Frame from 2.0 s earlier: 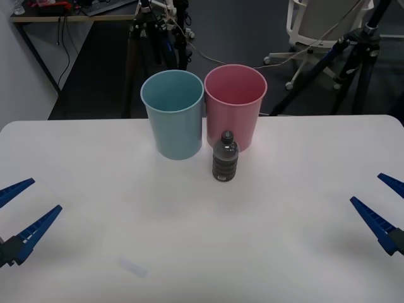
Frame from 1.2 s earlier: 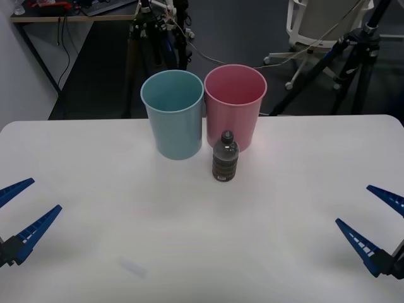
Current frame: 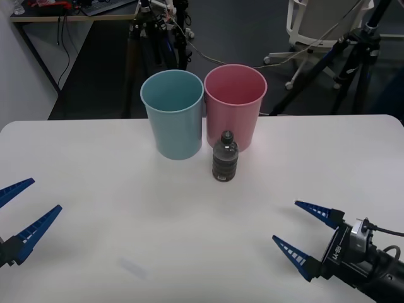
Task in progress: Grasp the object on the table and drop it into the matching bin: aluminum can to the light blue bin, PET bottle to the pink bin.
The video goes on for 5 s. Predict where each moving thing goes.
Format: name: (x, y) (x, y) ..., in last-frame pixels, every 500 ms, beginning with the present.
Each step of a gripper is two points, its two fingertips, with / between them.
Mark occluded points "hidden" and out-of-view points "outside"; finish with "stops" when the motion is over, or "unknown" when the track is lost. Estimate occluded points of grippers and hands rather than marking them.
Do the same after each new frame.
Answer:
plastic bottle with dark label: (225, 158) (225, 158) (225, 158) (225, 158) (225, 158) (225, 158) (225, 158) (225, 158) (226, 158) (233, 161) (241, 164)
robot's right gripper: (277, 238)/(297, 206) (259, 210)/(282, 185) (233, 194)/(258, 173) (218, 190)/(244, 170) (219, 183)/(244, 163) (213, 174)/(240, 156) (210, 166)/(238, 151) (208, 162)/(236, 147) (206, 160)/(232, 146) (215, 154)/(222, 150) (222, 159)/(229, 155)

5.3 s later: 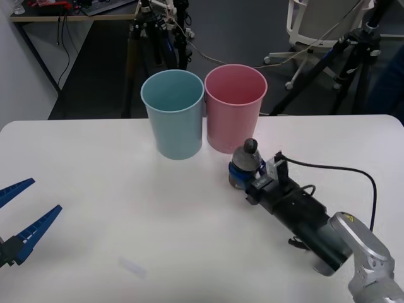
plastic bottle with dark label: (244, 165) (277, 179) (313, 170) (324, 120) (322, 71) (298, 48) (269, 36) (253, 34) (249, 38) (245, 39) (233, 105)
robot's right gripper: (232, 162)/(240, 157) (263, 177)/(271, 171) (295, 168)/(302, 162) (303, 122)/(310, 117) (306, 69)/(314, 64) (278, 43)/(286, 39) (253, 37)/(261, 34) (239, 33)/(247, 31) (236, 39)/(244, 36) (230, 39)/(244, 35) (220, 40)/(251, 30)

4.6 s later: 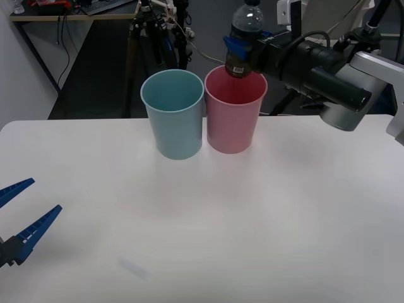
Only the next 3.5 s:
plastic bottle with dark label: (244, 39) (231, 116) hidden hidden hidden hidden hidden hidden
robot's right gripper: (227, 40)/(246, 34) (220, 40)/(250, 30) (220, 39)/(251, 28) (236, 47)/(265, 32) (269, 71)/(297, 51) (302, 104)/(329, 85) (322, 142)/(349, 123) (320, 191)/(345, 166)

